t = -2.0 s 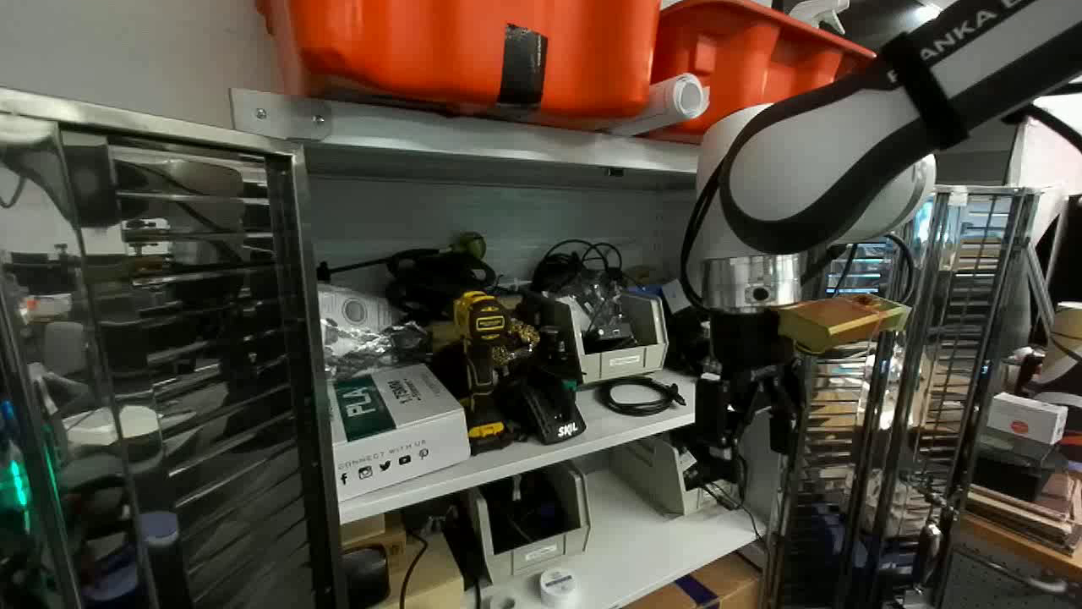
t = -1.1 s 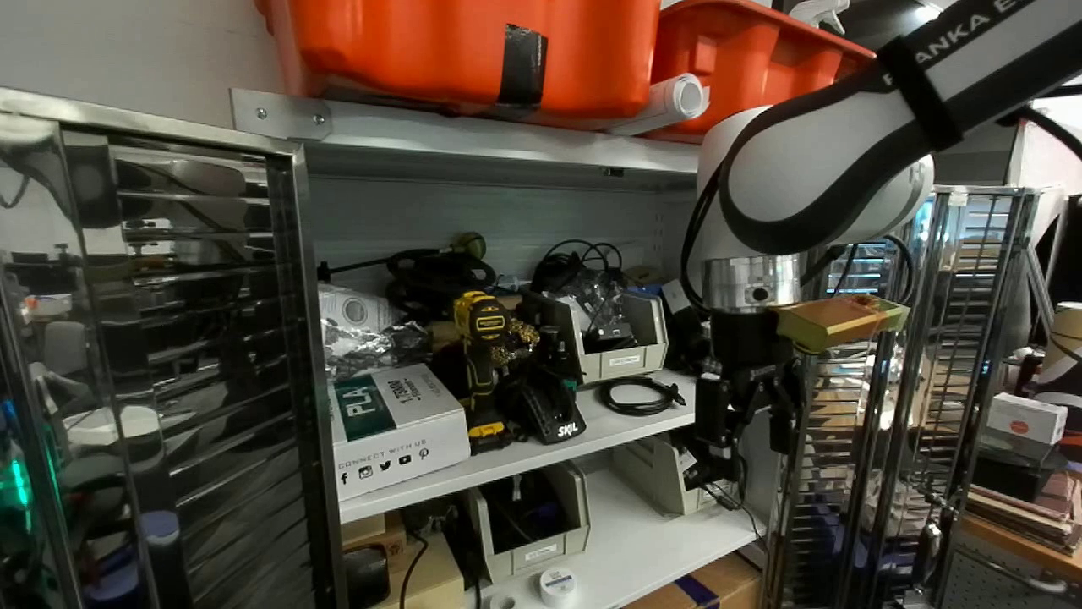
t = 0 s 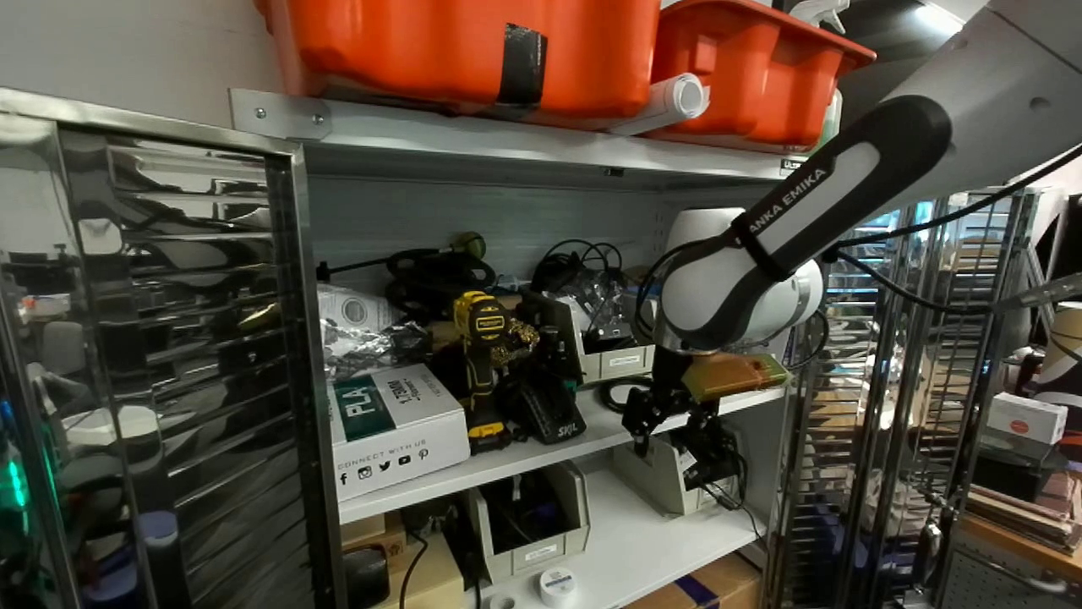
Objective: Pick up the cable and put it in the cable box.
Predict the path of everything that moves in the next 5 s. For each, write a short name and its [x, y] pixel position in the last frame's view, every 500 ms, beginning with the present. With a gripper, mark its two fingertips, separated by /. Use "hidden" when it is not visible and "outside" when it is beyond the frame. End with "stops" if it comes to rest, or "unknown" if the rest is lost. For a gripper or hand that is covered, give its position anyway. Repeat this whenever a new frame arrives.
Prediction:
gripper: [689, 442]/[643, 455] [681, 395]/[635, 400] [697, 394]/[649, 395] [682, 396]/[635, 393] [689, 400]/[639, 400] [719, 406]/[668, 413] [717, 407]/[667, 416] [691, 415]/[667, 419] [678, 413]/[670, 414] [685, 418]/[677, 419] [712, 398]/[704, 399]

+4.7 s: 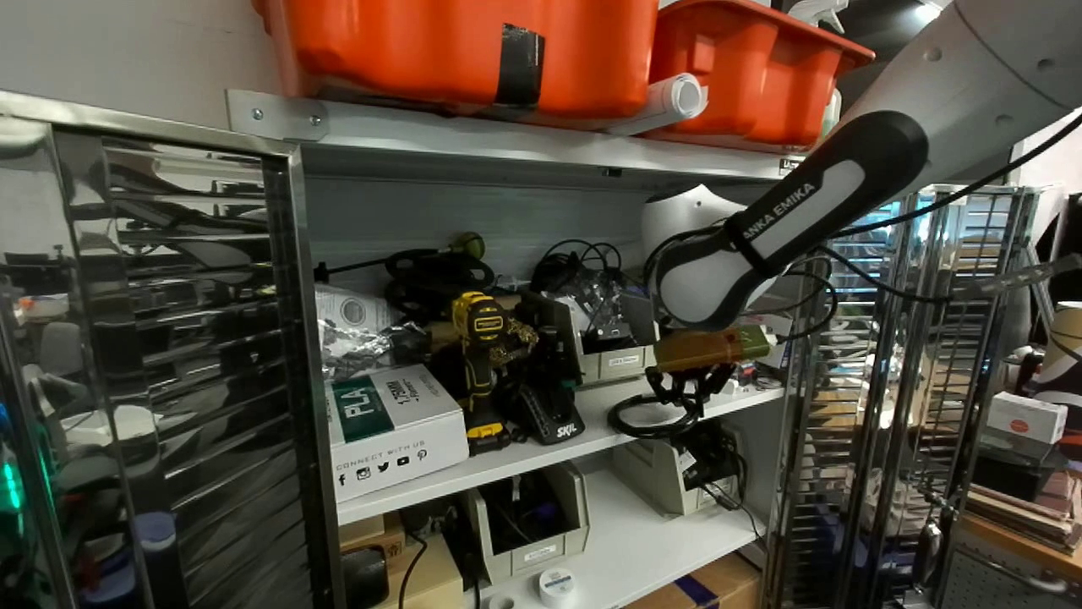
coiled black cable: [653, 414] [667, 397] [659, 364] [644, 337] [610, 319] [598, 313] stops
gripper: [699, 413]/[691, 415] [713, 388]/[705, 389] [703, 365]/[695, 365] [696, 339]/[688, 339] [640, 331]/[633, 329] [620, 300]/[613, 299] [623, 314]/[610, 311] [635, 309]/[597, 303] [661, 323]/[613, 323] [696, 379]/[643, 386] [694, 425]/[638, 433]

